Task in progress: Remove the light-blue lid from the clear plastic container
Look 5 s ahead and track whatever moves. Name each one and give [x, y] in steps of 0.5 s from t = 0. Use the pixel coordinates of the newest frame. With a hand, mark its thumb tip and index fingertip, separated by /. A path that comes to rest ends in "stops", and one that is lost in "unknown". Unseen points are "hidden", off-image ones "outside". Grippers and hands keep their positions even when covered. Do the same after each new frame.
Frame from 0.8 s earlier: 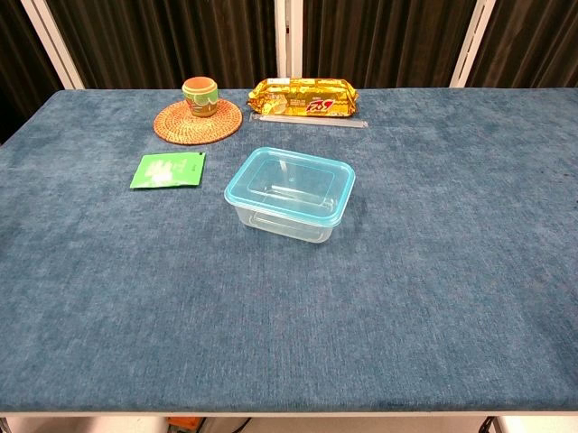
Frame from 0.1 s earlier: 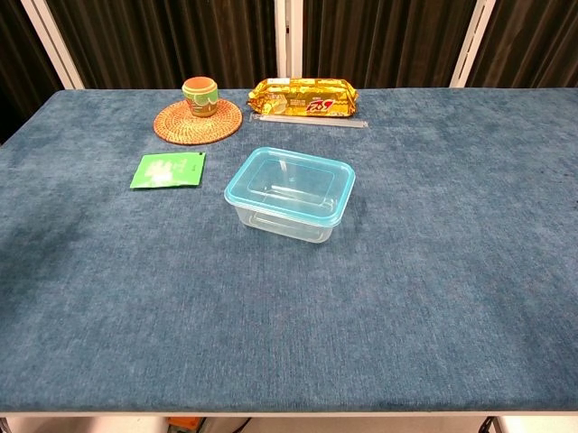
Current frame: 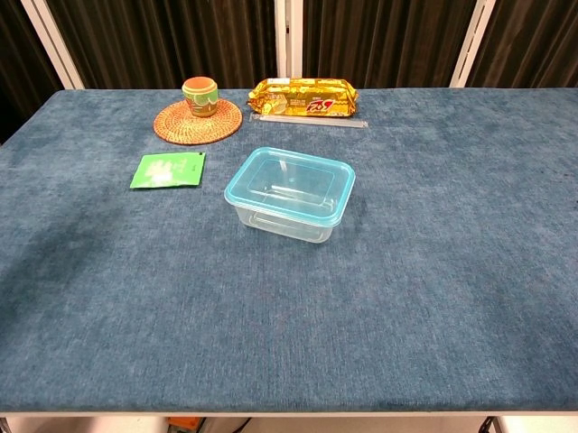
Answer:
light-blue lid: [291, 185] [291, 185] [291, 185] [292, 184] [299, 181] [306, 180] [307, 184] [306, 189] [306, 188] [304, 185] [303, 180]
clear plastic container: [289, 196] [289, 196] [289, 196] [290, 195] [298, 192] [305, 191] [306, 195] [305, 199] [305, 199] [303, 196] [302, 192]
left robot hand: outside [171, 187]/[246, 109] [205, 205]/[276, 132] [235, 219]/[300, 151] [249, 218]/[300, 150] [259, 222]/[304, 148] [259, 226]/[304, 151] [259, 229]/[304, 155] [259, 229]/[303, 155] [256, 229]/[301, 154] [255, 227]/[299, 152]
right robot hand: outside outside outside outside outside [371, 212]/[331, 84] [351, 225]/[308, 105] [347, 232]/[305, 116] [347, 232]/[304, 119] [342, 224]/[301, 107] [339, 214]/[301, 93]

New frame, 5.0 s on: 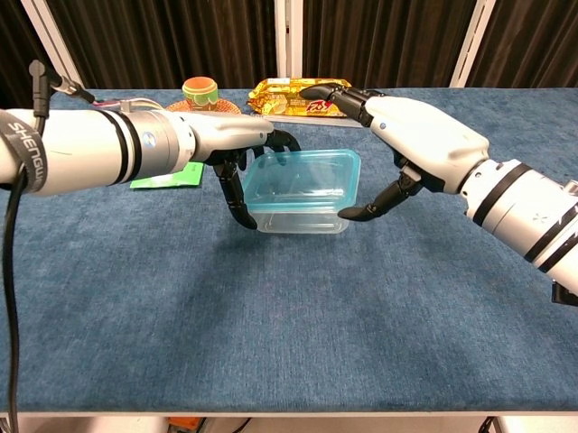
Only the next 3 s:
light-blue lid: [303, 180] [303, 178] [306, 173] [305, 157] [332, 140] [423, 140] [441, 182]
clear plastic container: [302, 192] [303, 194] [307, 193] [298, 195] [288, 197] stops
left robot hand: [255, 227]/[299, 152] [256, 228]/[301, 152] [259, 227]/[304, 148] [249, 220]/[296, 136] [213, 194]/[256, 104] [126, 144]/[152, 42] outside
right robot hand: [339, 214]/[301, 93] [334, 203]/[300, 79] [339, 194]/[336, 151] [341, 178]/[354, 165] [371, 162]/[388, 151] [452, 158]/[475, 148] [475, 212]/[440, 106]

